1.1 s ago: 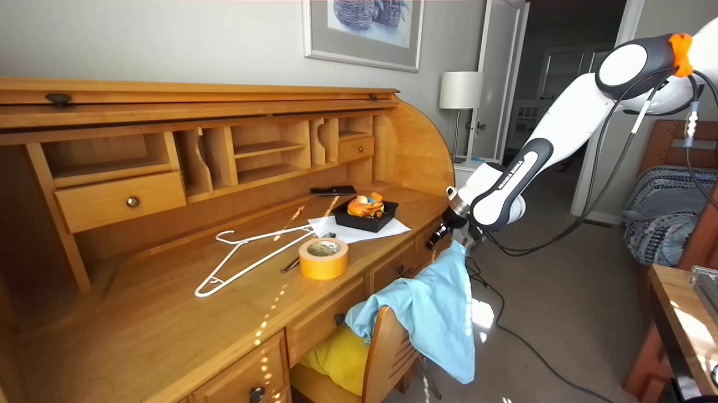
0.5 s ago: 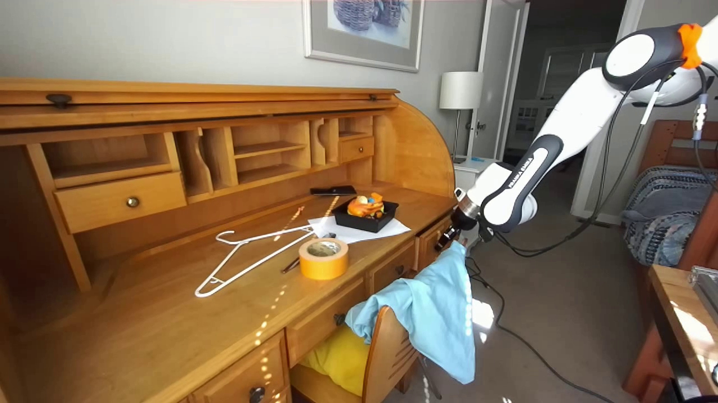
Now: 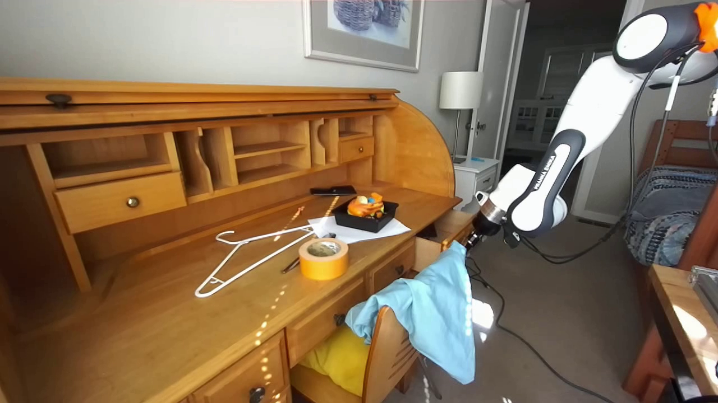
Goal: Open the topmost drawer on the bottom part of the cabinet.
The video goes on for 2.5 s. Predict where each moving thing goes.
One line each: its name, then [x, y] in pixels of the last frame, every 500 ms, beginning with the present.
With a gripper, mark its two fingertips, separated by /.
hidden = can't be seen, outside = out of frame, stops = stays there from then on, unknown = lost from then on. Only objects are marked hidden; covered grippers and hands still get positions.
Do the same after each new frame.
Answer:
gripper: [462, 253]/[459, 257] [483, 259]/[479, 263] [507, 275]/[504, 279] [510, 275]/[505, 281] [511, 258]/[502, 263] [516, 235]/[509, 238]

